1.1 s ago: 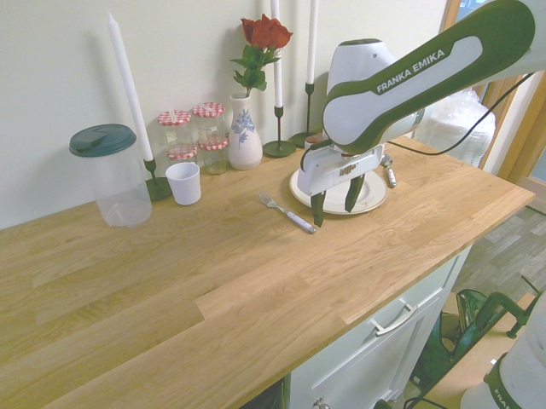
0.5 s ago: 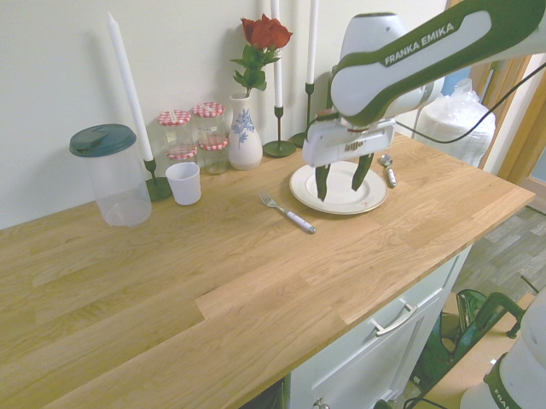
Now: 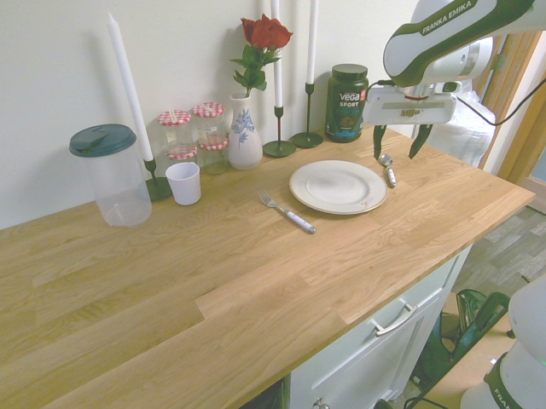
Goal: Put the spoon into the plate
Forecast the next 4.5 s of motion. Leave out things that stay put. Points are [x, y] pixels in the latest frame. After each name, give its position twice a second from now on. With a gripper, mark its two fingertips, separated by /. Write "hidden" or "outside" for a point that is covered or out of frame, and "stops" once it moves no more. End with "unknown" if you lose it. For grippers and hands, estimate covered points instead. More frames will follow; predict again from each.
metal spoon with white handle: [389, 170] [389, 170] [389, 170] [389, 170] [390, 170] [390, 160] [373, 157] [343, 165] [345, 176] [346, 183]
robot gripper: [376, 159]/[410, 158] [387, 167]/[419, 168] [383, 176]/[412, 177] [384, 179]/[401, 181] [388, 179]/[398, 179] [388, 169]/[395, 169] [373, 167]/[380, 166] [347, 176]/[353, 172] [351, 188]/[357, 183] [352, 191]/[358, 187]

